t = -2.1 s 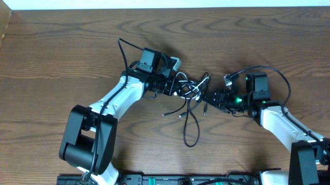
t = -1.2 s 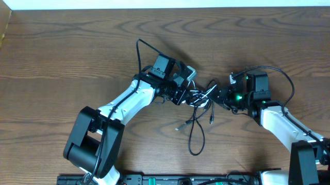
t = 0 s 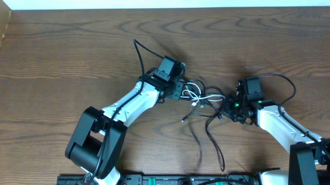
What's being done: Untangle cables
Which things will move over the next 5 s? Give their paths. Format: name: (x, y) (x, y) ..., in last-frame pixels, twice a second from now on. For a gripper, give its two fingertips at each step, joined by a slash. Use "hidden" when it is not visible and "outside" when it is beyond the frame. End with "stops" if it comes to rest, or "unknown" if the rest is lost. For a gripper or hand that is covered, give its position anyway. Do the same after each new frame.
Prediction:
white cable: (199, 95) (181, 78) (194, 87) (196, 93) (197, 98) (201, 100) (204, 101) (209, 103) (207, 102) (203, 102) (203, 103)
black cable bundle: (208, 113) (199, 105) (211, 110) (217, 117) (220, 122) (221, 122) (223, 122) stops
left gripper: (183, 91)/(181, 95) (172, 81)/(171, 85) (184, 89)/(182, 92) (188, 93)/(186, 96) (192, 97)/(190, 99) (195, 99)/(194, 101) (193, 97)/(192, 99) (190, 94)/(189, 97) stops
right gripper: (222, 106)/(222, 110) (228, 107)/(227, 110) (211, 96)/(210, 99) (206, 94)/(206, 97) (202, 93)/(202, 96) (209, 95)/(209, 98) (218, 96)/(219, 100) (227, 98)/(228, 101) (222, 93)/(222, 98) (202, 91)/(202, 94) (206, 95)/(207, 98)

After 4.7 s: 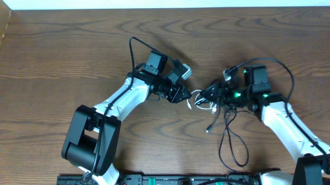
left gripper: (192, 95)/(191, 97) (189, 93)/(188, 96) (173, 83)/(172, 89) (172, 81)/(171, 87) (175, 81)/(174, 87) (176, 80)/(175, 86) (184, 87)/(181, 94) (193, 96)/(189, 104) (202, 105)/(197, 115) (205, 105)/(200, 113) (205, 104)/(202, 110)
right gripper: (200, 92)/(201, 96) (209, 96)/(210, 100) (221, 103)/(222, 110) (215, 92)/(214, 100) (213, 86)/(211, 94) stops

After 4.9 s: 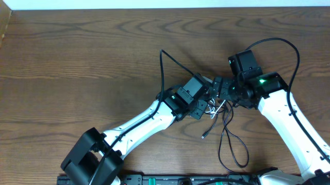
white cable: (207, 106) (206, 104) (204, 102) (199, 100) (198, 89) (178, 93) (164, 102) (163, 104) (169, 112) (166, 111) (164, 110)
black cable bundle: (224, 123) (225, 122) (223, 120) (216, 120) (214, 114) (196, 117) (184, 125) (184, 128) (183, 126) stops
left gripper: (206, 104)/(202, 110) (204, 103)/(201, 107) (203, 100)/(201, 103) (200, 97)/(198, 100) (199, 77)/(198, 80) (184, 60)/(186, 63) (170, 51)/(173, 53) (161, 40)/(166, 40) (144, 85)/(160, 89) (132, 88)/(143, 94) (133, 92)/(132, 99)
right gripper: (212, 85)/(211, 94) (212, 85)/(211, 94) (212, 85)/(211, 94) (212, 85)/(211, 94) (212, 85)/(211, 94) (212, 85)/(211, 94) (212, 85)/(211, 94) (212, 85)/(211, 94) (212, 85)/(211, 94) (204, 85)/(203, 91) (188, 90)/(190, 95)

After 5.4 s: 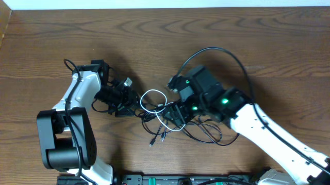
white cable: (164, 110) (164, 109) (159, 103) (154, 94) (164, 81) (185, 72) (196, 75) (200, 78) (226, 88) (237, 94) (234, 89)
black cable bundle: (180, 125) (182, 126) (179, 124) (177, 122) (184, 114) (197, 105) (204, 104) (204, 102) stops
left gripper: (139, 99)/(134, 113) (145, 106)/(139, 118) (142, 98)/(138, 107) (140, 82)/(138, 87) (142, 75)/(142, 77) (144, 72)/(144, 75) (155, 69)/(151, 76) (162, 70)/(152, 83) (156, 70)/(147, 81) stops
right gripper: (163, 112)/(170, 122) (157, 117)/(163, 125) (154, 109)/(158, 114) (157, 89)/(159, 92) (171, 69)/(172, 73) (185, 58)/(186, 62) (188, 59)/(189, 63) (197, 62)/(198, 65) (245, 81)/(247, 84) (269, 95)/(272, 98) (263, 91)/(265, 94)

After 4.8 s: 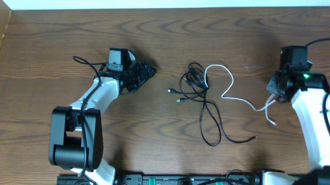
white cable: (237, 93) (230, 84) (227, 82) (226, 82) (226, 82) (226, 82) (223, 78) (220, 72) (217, 68) (217, 79) (217, 90)
right gripper: (271, 94)/(274, 96) (253, 88)/(254, 91) (239, 82)/(240, 87) (224, 77)/(225, 83) (210, 72)/(211, 78) (195, 67)/(196, 72) (195, 63)/(195, 68) (202, 59)/(202, 63) (208, 56)/(209, 60) (206, 61)/(207, 68) (204, 66)/(206, 76)

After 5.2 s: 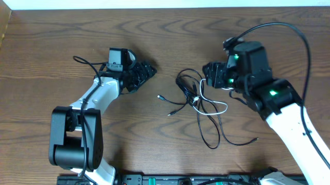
right gripper: (203, 68)/(206, 79) (194, 95)/(199, 103) (188, 116)/(195, 122) (192, 115)/(198, 121) (194, 115)/(201, 120) (195, 116)/(202, 121) (195, 117)/(202, 121) (196, 117)/(202, 121) (198, 118)/(201, 121) (196, 117)/(199, 120) (203, 100)/(205, 104)

